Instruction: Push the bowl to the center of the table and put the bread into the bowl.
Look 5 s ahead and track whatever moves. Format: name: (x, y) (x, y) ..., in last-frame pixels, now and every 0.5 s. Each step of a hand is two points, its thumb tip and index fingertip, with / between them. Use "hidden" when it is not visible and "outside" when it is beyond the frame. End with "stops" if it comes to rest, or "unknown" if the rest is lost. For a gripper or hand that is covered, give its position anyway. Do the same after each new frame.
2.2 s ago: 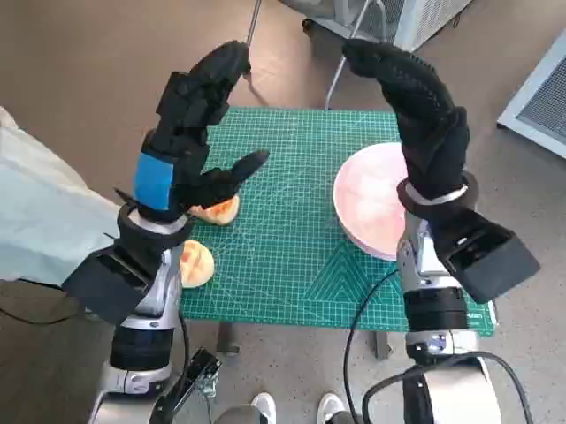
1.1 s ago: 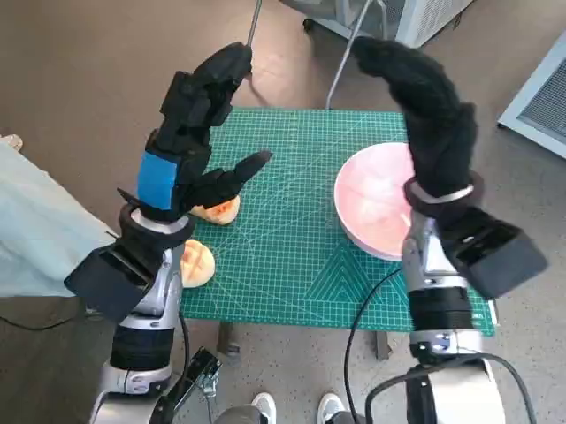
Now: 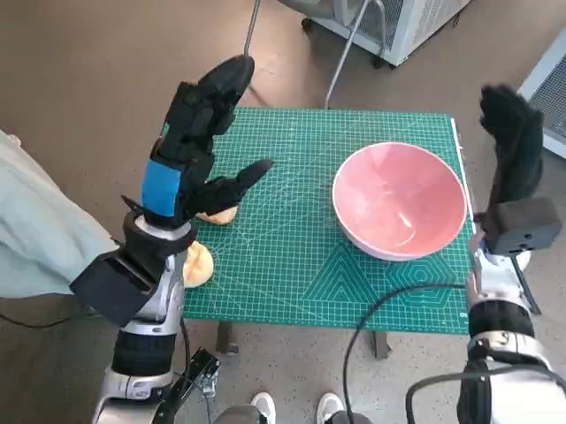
pink bowl: (400, 201) (400, 201) (400, 201) (376, 202) (347, 204) (326, 205) stops
left robot hand: (271, 163)/(250, 58) (270, 166)/(249, 64) (266, 170)/(247, 66) (263, 175)/(244, 75) (258, 178)/(238, 81) (251, 183)/(230, 88) (232, 187)/(209, 96) (191, 194)/(173, 105) (145, 201)/(134, 114) (163, 206)/(176, 128) (176, 210)/(212, 145)
right robot hand: (538, 113)/(500, 87) (532, 147)/(497, 126) (522, 160)/(486, 146) (499, 160)/(463, 147) (472, 149)/(434, 137) (448, 138)/(409, 128) (446, 119)/(406, 109) (455, 102)/(390, 75) (465, 86)/(371, 39) (465, 129)/(347, 60) (469, 145)/(340, 69)

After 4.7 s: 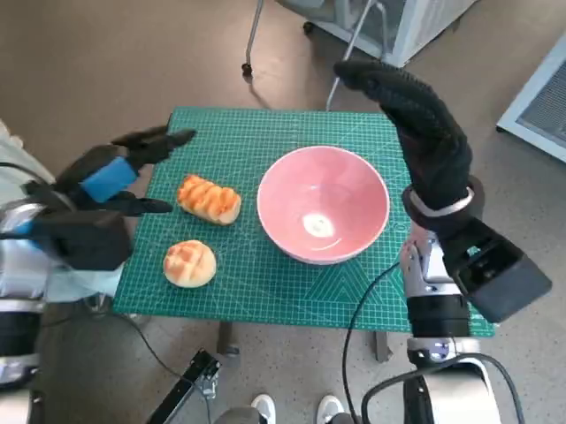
oblong ridged bread: (207, 200) (207, 200) (207, 200) (199, 200) (192, 201) (236, 125) (304, 132) (328, 170) (321, 191) (324, 210) (328, 214)
left robot hand: (171, 208)/(194, 133) (180, 212)/(225, 152) (182, 216)/(231, 168) (181, 217)/(220, 175) (180, 218)/(209, 183) (222, 146)/(255, 103) (285, 148)/(327, 108) (308, 184)/(353, 148) (284, 196)/(332, 143) (253, 198)/(307, 117) (192, 240)/(241, 164)
right robot hand: (465, 147)/(337, 68) (472, 143)/(342, 69) (477, 147)/(349, 77) (479, 144)/(353, 74) (482, 141)/(357, 72) (479, 141)/(355, 72) (479, 142)/(354, 74) (484, 146)/(357, 75) (489, 150)/(362, 75) stops

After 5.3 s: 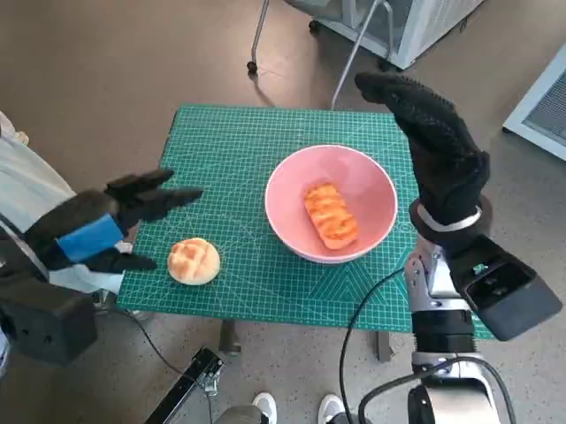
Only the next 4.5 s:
round bread bun: (193, 261) (193, 261) (193, 261) (187, 252) (185, 194) (238, 148) (291, 169) (292, 201) (295, 220) (302, 228)
left robot hand: (155, 265)/(201, 193) (166, 280)/(212, 218) (181, 290)/(227, 238) (181, 274)/(222, 239) (181, 219)/(218, 182) (233, 175)/(275, 134) (282, 197)/(331, 159) (295, 219)/(348, 171) (305, 190)/(336, 101) (292, 152)/(286, 33)
right robot hand: (485, 155)/(358, 79) (482, 152)/(354, 80) (483, 148)/(352, 79) (489, 148)/(357, 75) (489, 149)/(356, 76) (486, 150)/(354, 79) (488, 151)/(354, 81) (493, 154)/(360, 83) (503, 148)/(371, 74) (509, 126)/(381, 50)

